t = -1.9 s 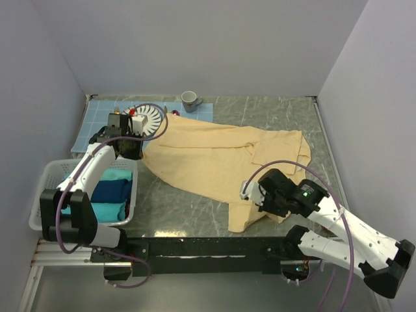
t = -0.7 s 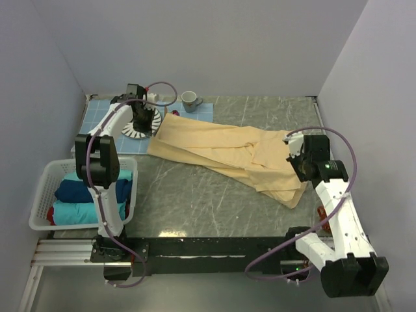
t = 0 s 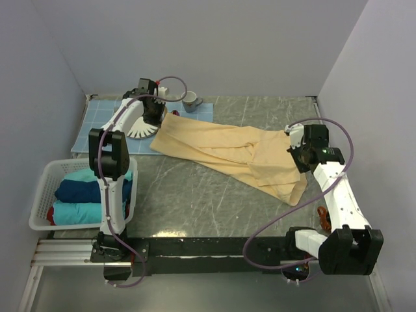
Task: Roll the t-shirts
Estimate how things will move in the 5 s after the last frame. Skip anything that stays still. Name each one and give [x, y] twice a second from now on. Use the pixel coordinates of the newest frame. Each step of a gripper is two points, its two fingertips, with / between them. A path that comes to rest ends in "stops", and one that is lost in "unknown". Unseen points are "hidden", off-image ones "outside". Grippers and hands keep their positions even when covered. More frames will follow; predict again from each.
robot's left gripper: [160, 127]/[160, 127] [159, 125]/[159, 125] [155, 126]/[160, 127] [156, 125]/[161, 126] [161, 144]/[163, 145] [160, 144]/[162, 145] [160, 143]/[162, 144] [158, 129]/[163, 130] [162, 125]/[165, 126] [160, 125]/[160, 125] [158, 121]/[158, 121]
robot's right gripper: [303, 166]/[303, 166] [302, 161]/[302, 161] [300, 157]/[300, 157] [298, 157]/[298, 157] [297, 160]/[297, 160] [297, 148]/[297, 148] stops

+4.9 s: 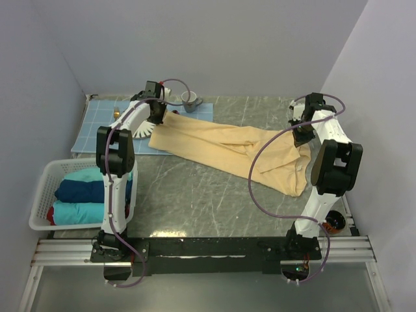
robot's left gripper: [157, 124]/[157, 124] [159, 119]/[161, 119] [157, 120]/[163, 122] [161, 135]/[165, 136] [161, 138]/[164, 139] [159, 138]/[163, 139] [159, 137]/[163, 138] [159, 136]/[162, 137] [159, 134]/[163, 135] stops
robot's right gripper: [296, 146]/[296, 146] [296, 149]/[296, 149] [295, 150]/[300, 149] [271, 147]/[284, 138] [257, 172]/[259, 163] [258, 170]/[260, 165] [260, 175]/[262, 169] [261, 172]/[261, 172] [267, 152]/[267, 152] [265, 140]/[265, 140] [255, 131]/[255, 131]

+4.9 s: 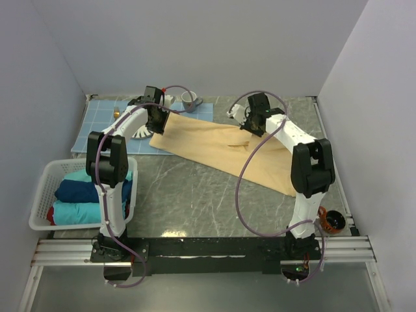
robot's left gripper: [159, 133]/[163, 134] [160, 133]/[164, 134] [157, 136]/[160, 142] [158, 141]/[158, 147] [160, 150]/[160, 150] [159, 160]/[159, 160] [161, 170]/[161, 170] [168, 196]/[168, 199] [167, 167]/[168, 171] [163, 166]/[165, 169] [166, 164]/[169, 166]
robot's right gripper: [257, 131]/[257, 131] [252, 132]/[265, 117] [273, 125]/[292, 121] [270, 134]/[289, 131] [287, 149]/[304, 147] [293, 150]/[300, 147] [294, 140]/[300, 135] [292, 135]/[306, 129] [293, 129]/[309, 125] [294, 139]/[302, 137] [293, 132]/[293, 132]

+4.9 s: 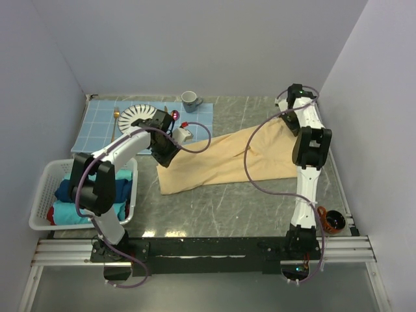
pale yellow t-shirt: [239, 157] [229, 153] [230, 150] [231, 148] [230, 147] [230, 147] [230, 147] [230, 147] [230, 147] [231, 147] [238, 157]
robot's left gripper: [166, 164]/[168, 166] [166, 160]/[169, 163] [158, 158]/[162, 161] [162, 162]/[163, 162] [153, 160]/[153, 160] [147, 153]/[151, 154] [136, 131]/[140, 132] [131, 130]/[136, 131] [132, 131]/[137, 131] [134, 131]/[139, 131] [143, 128]/[147, 128]
robot's right gripper: [295, 135]/[295, 135] [274, 112]/[274, 112] [277, 100]/[292, 89] [248, 133]/[264, 121] [246, 141]/[260, 130] [211, 183]/[211, 165] [176, 196]/[172, 180] [166, 207]/[162, 196] [172, 207]/[168, 196] [172, 199]/[172, 199] [210, 227]/[210, 227]

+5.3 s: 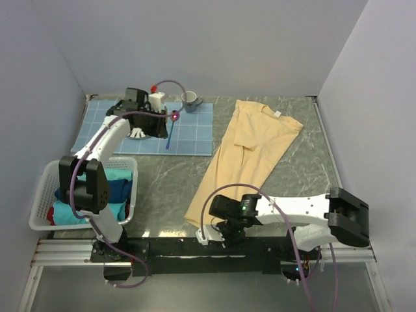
pale yellow t-shirt: [242, 164] [241, 165] [240, 166] [240, 166] [240, 166] [236, 164] [233, 162] [233, 161] [233, 161] [235, 162] [242, 163]
robot's left gripper: [164, 134]/[168, 136] [210, 117]/[216, 119] [223, 124]/[234, 123] [228, 125]/[237, 123] [231, 125]/[231, 125] [213, 121]/[214, 121] [207, 106]/[216, 107] [199, 161]/[199, 161] [222, 184]/[223, 185] [237, 210]/[238, 211] [264, 213]/[264, 214]
robot's right gripper: [230, 242]/[230, 242] [231, 223]/[231, 211] [265, 158]/[283, 156] [286, 142]/[301, 151] [290, 123]/[305, 131] [278, 113]/[293, 119] [278, 104]/[286, 106] [267, 109]/[267, 109] [265, 113]/[265, 113] [262, 109]/[262, 109] [266, 103]/[266, 103]

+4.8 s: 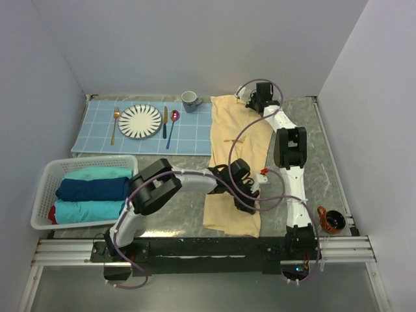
robot's left gripper: [254, 213]/[254, 214] [268, 210]/[268, 211] [220, 140]/[227, 145] [202, 205]/[211, 203] [217, 231]/[228, 228] [224, 231]/[227, 230] [213, 216]/[213, 216] [210, 227]/[210, 227] [214, 228]/[214, 228] [214, 227]/[214, 227] [210, 223]/[210, 223]
robot's right gripper: [260, 104]/[260, 104] [285, 78]/[294, 74] [293, 130]/[307, 131] [270, 177]/[284, 188] [268, 195]/[283, 208] [269, 197]/[283, 210] [257, 211]/[270, 222] [249, 228]/[265, 239] [252, 229]/[267, 238] [254, 233]/[260, 236] [256, 226]/[256, 226]

